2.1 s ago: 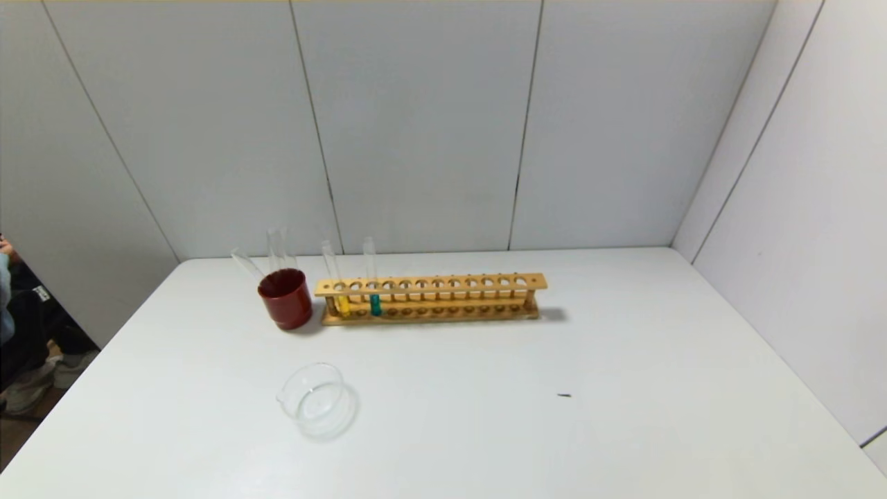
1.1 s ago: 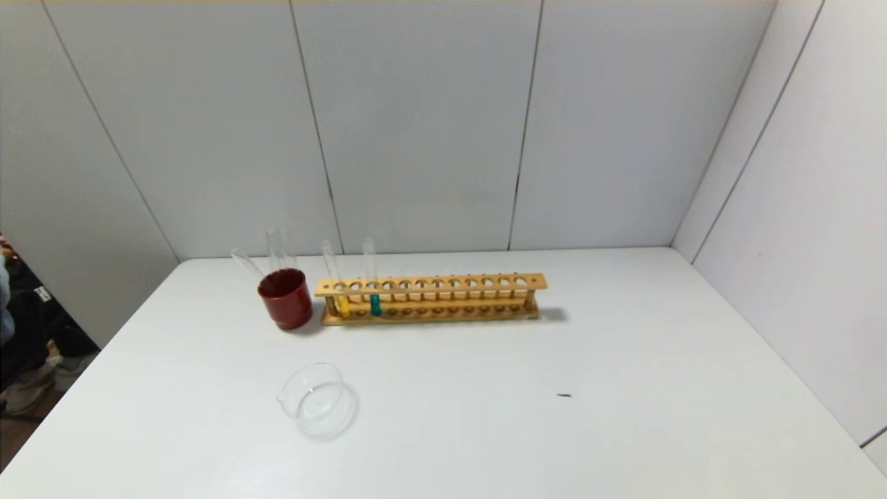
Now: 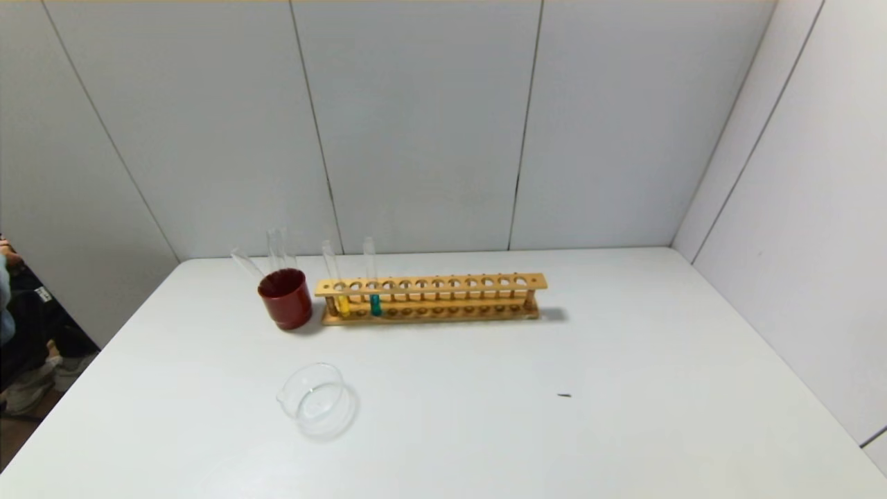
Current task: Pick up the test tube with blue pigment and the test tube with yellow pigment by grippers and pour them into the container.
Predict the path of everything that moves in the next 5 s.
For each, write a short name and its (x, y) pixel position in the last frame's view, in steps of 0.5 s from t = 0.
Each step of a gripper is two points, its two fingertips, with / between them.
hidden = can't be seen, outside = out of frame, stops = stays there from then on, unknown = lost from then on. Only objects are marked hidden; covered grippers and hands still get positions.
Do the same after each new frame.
test tube with yellow pigment: (335, 279) (335, 279) (335, 279) (335, 279) (335, 279) (335, 279) (335, 279) (335, 279) (337, 277) (325, 244) (285, 213)
robot's left gripper: outside outside outside/(21, 421) (137, 242)/(211, 257) (242, 242)/(300, 252) (275, 255)/(326, 261) (295, 254)/(343, 260) (313, 252)/(350, 257) (332, 258)/(340, 259) (327, 229)/(334, 230) (290, 178)/(300, 181)

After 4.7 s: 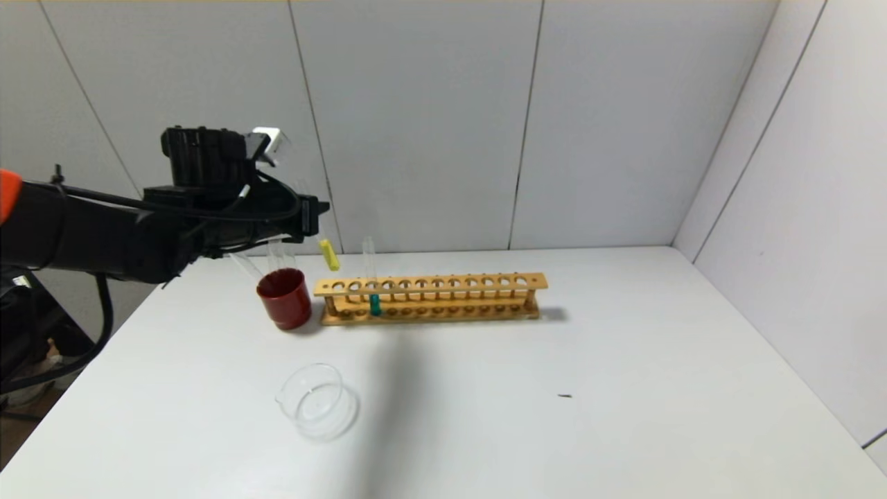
test tube with yellow pigment: (320, 229) (268, 205) (247, 220) (233, 240) (234, 262) (226, 273) (222, 296) (215, 322) (227, 316) (240, 310) (252, 303)
robot's left gripper: (318, 207)/(327, 208) (274, 179)/(284, 183) (236, 194)/(246, 202) (253, 222)/(262, 231) (249, 255)/(256, 265) (242, 256)/(247, 267) (250, 291)/(253, 304) (241, 315)/(242, 329) (247, 306)/(248, 319) (262, 310)/(263, 322) (272, 297)/(274, 308)

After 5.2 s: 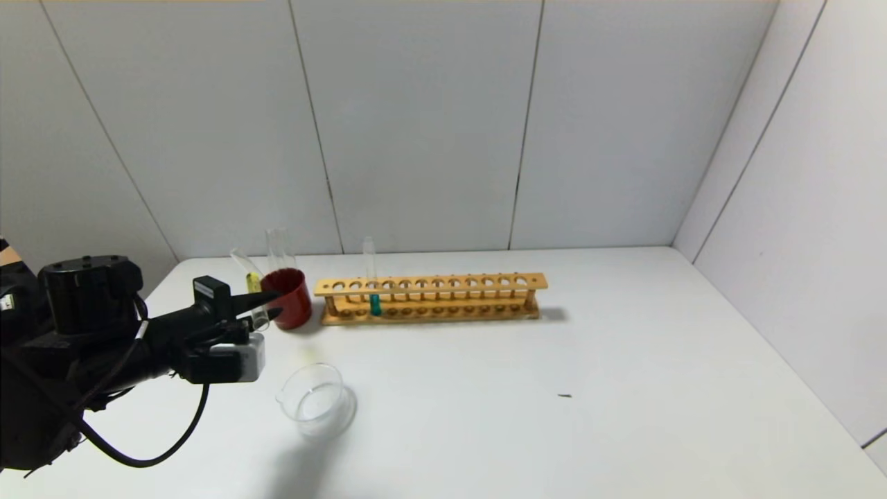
test tube with yellow pigment: (256, 301) (263, 301) (266, 301) (268, 302) (272, 305) (271, 304) (271, 304) (272, 303) (275, 301) (281, 301) (283, 303)
robot's left gripper: (277, 301)/(278, 312) (283, 304)/(283, 314) (287, 306)/(285, 316) (288, 308)/(286, 317) (293, 312)/(291, 321) (292, 313)/(289, 322) (290, 313)/(287, 321) (292, 312)/(289, 320) (296, 310)/(293, 318) (301, 311)/(298, 319) (303, 313)/(299, 320)

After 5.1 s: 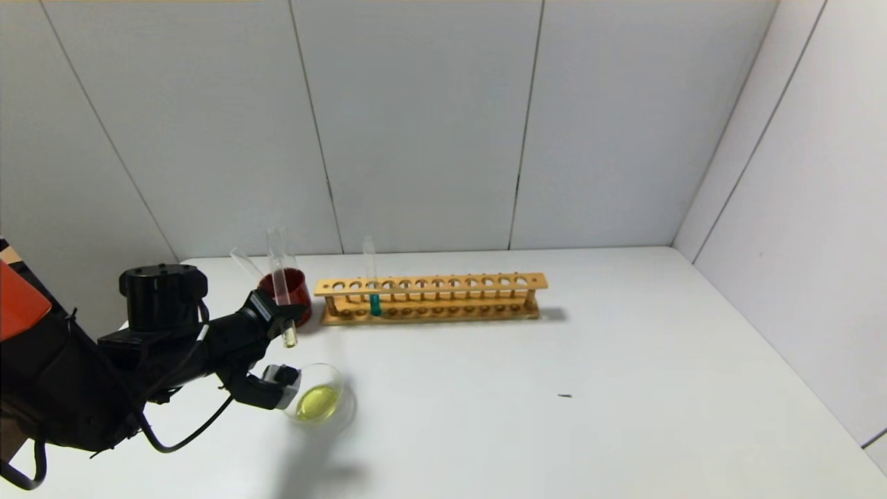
test tube with yellow pigment: (283, 304) (284, 302) (285, 302) (284, 298) (284, 295) (276, 286) (242, 259) (175, 221) (155, 217) (215, 229) (240, 233)
robot's left gripper: (304, 314)/(299, 321) (304, 313)/(300, 320) (306, 313)/(301, 320) (305, 310)/(300, 316) (304, 307)/(299, 313) (302, 306)/(297, 312) (269, 268)/(267, 277) (167, 213)/(175, 225) (162, 195)/(177, 200) (212, 205)/(224, 207) (243, 214)/(254, 215)

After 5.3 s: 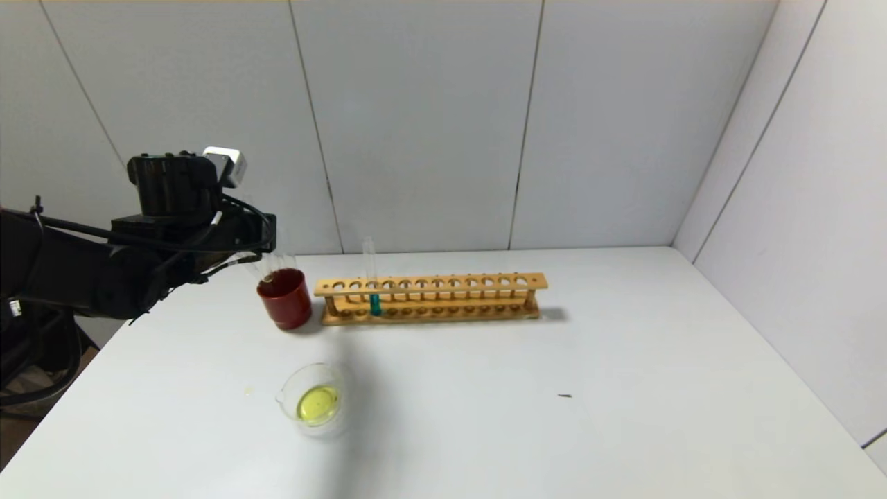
test tube with yellow pigment: (256, 236) (266, 256) (272, 269) (271, 273) (270, 276) (269, 279) (269, 279) (269, 279) (269, 279) (269, 279) hidden
robot's left gripper: (255, 219)/(265, 220) (264, 239)/(274, 240) (271, 246)/(280, 247) (266, 246)/(285, 248) (241, 231)/(296, 235) (227, 208)/(289, 218) (222, 217)/(289, 227) (199, 250)/(271, 261) (229, 267)/(299, 286) (268, 275)/(332, 291) (322, 253)/(376, 260)

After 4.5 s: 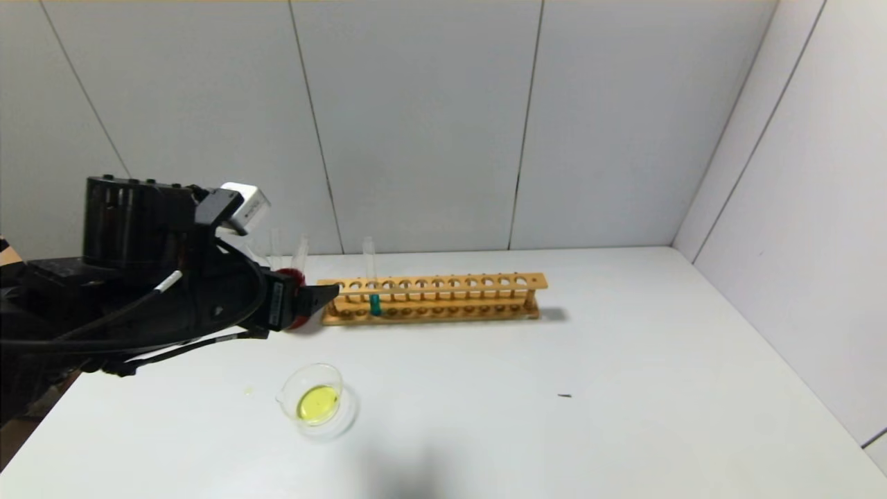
test tube with blue pigment: (373, 277) (373, 277) (373, 277) (372, 277) (369, 266) (357, 233) (322, 225) (283, 250) (248, 286) (234, 300) (239, 300)
robot's left gripper: (273, 274)/(335, 288) (323, 252)/(378, 259) (342, 248)/(390, 253) (362, 248)/(380, 250) (369, 237)/(377, 238) (357, 187)/(366, 188) (317, 195)/(326, 199) (284, 229)/(291, 237) (268, 291)/(273, 302) (247, 305)/(250, 316) (264, 294)/(267, 305)

